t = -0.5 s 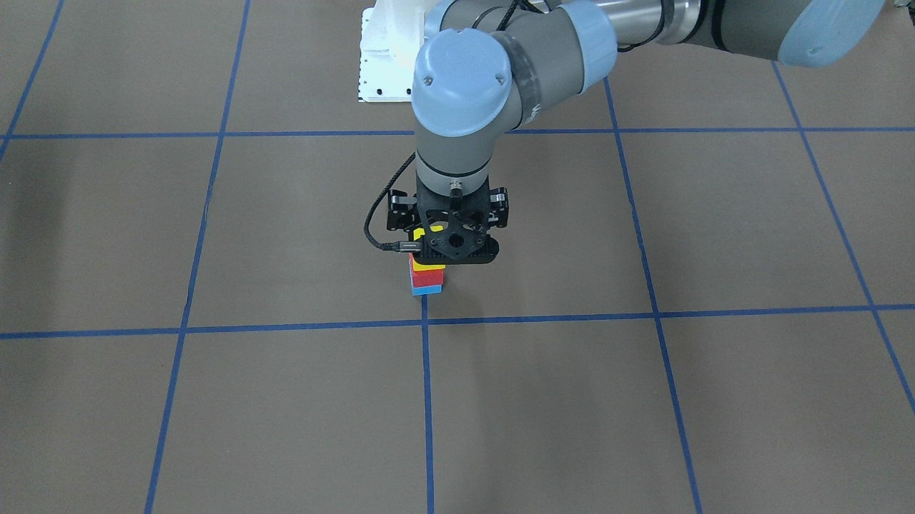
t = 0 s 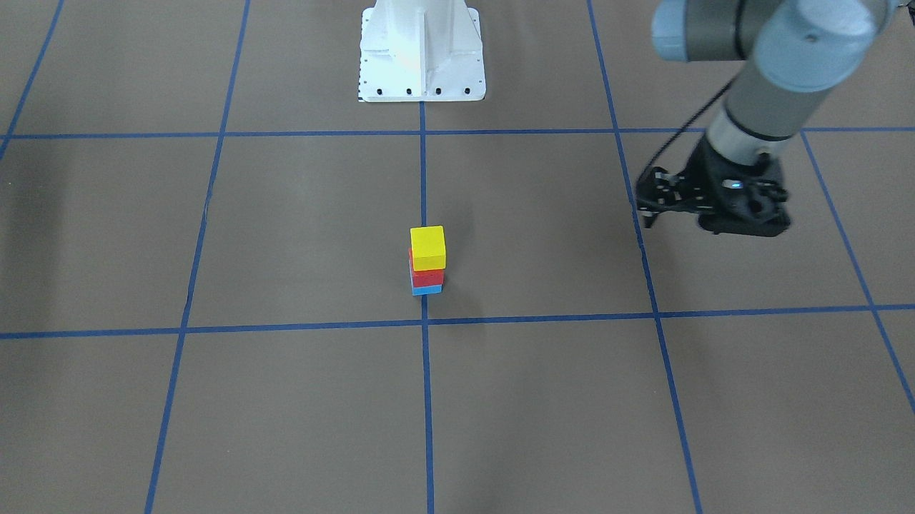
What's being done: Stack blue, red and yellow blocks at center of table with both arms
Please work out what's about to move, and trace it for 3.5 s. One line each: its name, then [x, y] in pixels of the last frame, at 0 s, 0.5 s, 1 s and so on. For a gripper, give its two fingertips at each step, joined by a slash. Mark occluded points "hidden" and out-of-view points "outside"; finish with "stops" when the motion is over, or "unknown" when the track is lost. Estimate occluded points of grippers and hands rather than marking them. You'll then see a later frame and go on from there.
robot's left gripper: [707, 230]/[645, 224] [890, 219]/[827, 215] outside/[904, 212] outside outside stops

